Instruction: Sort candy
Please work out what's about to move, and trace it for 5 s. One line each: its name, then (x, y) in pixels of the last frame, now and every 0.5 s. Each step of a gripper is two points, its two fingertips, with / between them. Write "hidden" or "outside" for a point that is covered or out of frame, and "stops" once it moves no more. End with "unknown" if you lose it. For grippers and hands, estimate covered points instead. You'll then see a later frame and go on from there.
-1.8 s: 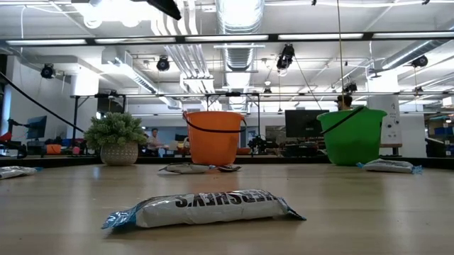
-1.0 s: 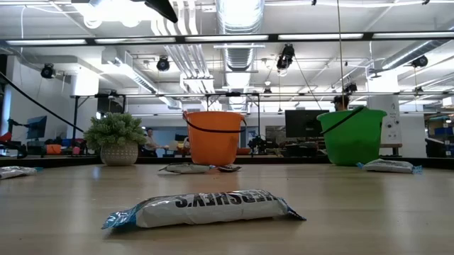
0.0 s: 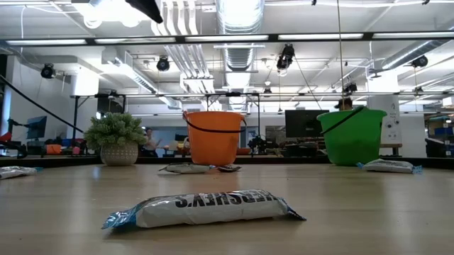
robot's left gripper: (162, 21)/(159, 15) (169, 48)/(173, 43) (204, 71)/(213, 65) (250, 67)/(259, 60) (262, 84)/(265, 80) (247, 72)/(247, 67) (223, 63)/(219, 57) (212, 46)/(208, 39) (201, 25)/(197, 17) (196, 19)/(193, 11) (196, 19)/(192, 11)
robot's right gripper: outside outside outside outside outside outside/(375, 7) (384, 60)/(391, 65) (377, 85)/(385, 89) (384, 99)/(390, 102) (383, 118)/(386, 120) (387, 140)/(392, 142)

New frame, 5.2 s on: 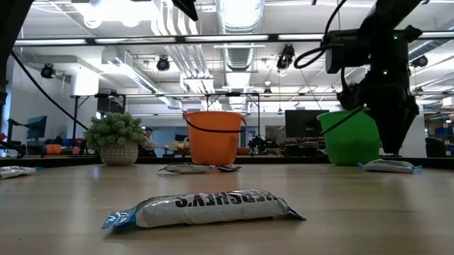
white Hershey's candy bar: (389, 166) (388, 166) (387, 165) (371, 147) (316, 89) (283, 68) (252, 66) (229, 69) hidden hidden hidden
robot's left gripper: (196, 19)/(192, 11) (196, 19)/(192, 11) (195, 20)/(192, 12) (195, 20)/(192, 12) (191, 19)/(188, 13) (187, 25)/(187, 19) (184, 31)/(184, 25) (182, 31)/(182, 26) (181, 30)/(182, 25) stops
robot's right gripper: (391, 148)/(395, 150) (394, 161)/(399, 163) (397, 169)/(398, 169) (381, 149)/(381, 149) (319, 87)/(319, 87) (287, 58)/(287, 59) (252, 65)/(252, 65) (227, 73)/(227, 73) (222, 73)/(222, 74) (222, 69)/(226, 73) (241, 72)/(244, 77)

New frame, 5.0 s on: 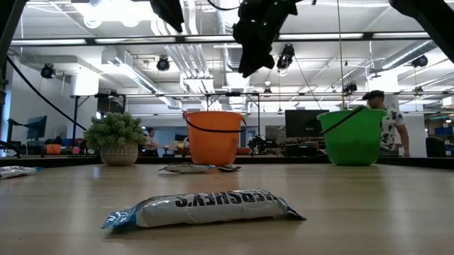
robot's left gripper: (181, 30)/(182, 22) (178, 42)/(180, 32) (158, 62)/(157, 49) (129, 45)/(121, 26) (115, 30)/(100, 8) (40, 39)/outside (23, 60)/outside outside outside outside outside
robot's right gripper: (241, 72)/(244, 77) (252, 45)/(254, 51) (268, 32)/(270, 39) (267, 31)/(271, 39) (263, 23)/(268, 32) (262, 23)/(268, 32) (260, 19)/(266, 28) (259, 14)/(265, 25) (257, 8)/(262, 19) (251, 4)/(256, 15) outside/(255, 11)

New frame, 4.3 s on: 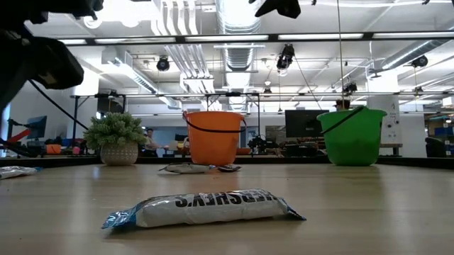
red wrapped candy: hidden hidden hidden hidden hidden hidden hidden hidden hidden (131, 0) (162, 0)
robot's left gripper: outside outside outside outside outside outside outside outside (73, 11)/(73, 11) outside outside
robot's right gripper: (252, 4)/(257, 16) (250, 1)/(256, 13) outside/(255, 8) outside/(254, 6) outside/(254, 3) outside/(255, 2) outside/(255, 2) outside outside outside outside

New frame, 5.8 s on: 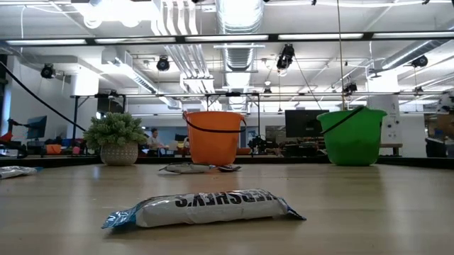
red wrapped candy: (198, 0) (201, 0) (206, 1) (236, 15) (267, 29) (289, 46) (311, 63) (331, 82) (345, 97) hidden hidden
robot's right gripper: outside outside outside (232, 0)/(232, 0) (271, 30)/(271, 30) (303, 54)/(303, 54) (320, 64)/(320, 64) (334, 84)/(334, 84) (346, 98)/(346, 98) (344, 97)/(348, 98) (330, 88)/(335, 89)

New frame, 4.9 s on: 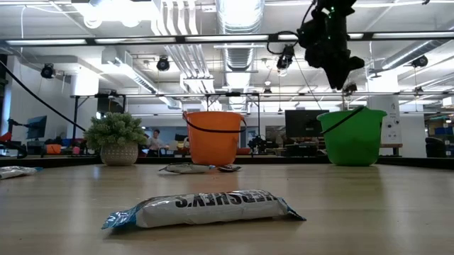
white Hershey's candy bar: (187, 169) (187, 169) (187, 169) (187, 169) (187, 169) (184, 167) (184, 167) (179, 165) (179, 143) (192, 96) (201, 67)
robot's left gripper: outside (174, 11)/(176, 7) (183, 69)/(184, 67) (182, 107)/(183, 104) (184, 140)/(185, 138) (179, 166)/(180, 163) (178, 175)/(178, 175) (174, 164)/(174, 164) (170, 143)/(170, 143) (182, 90)/(182, 90) (193, 64)/(193, 64)
robot's right gripper: (334, 90)/(338, 92) (323, 79)/(327, 81) (317, 71)/(321, 73) (316, 70)/(320, 72) (316, 70)/(320, 72) (316, 70)/(320, 72) (316, 69)/(320, 71) (318, 64)/(321, 67) (323, 52)/(327, 55) (324, 50)/(328, 53) (327, 57)/(331, 60)

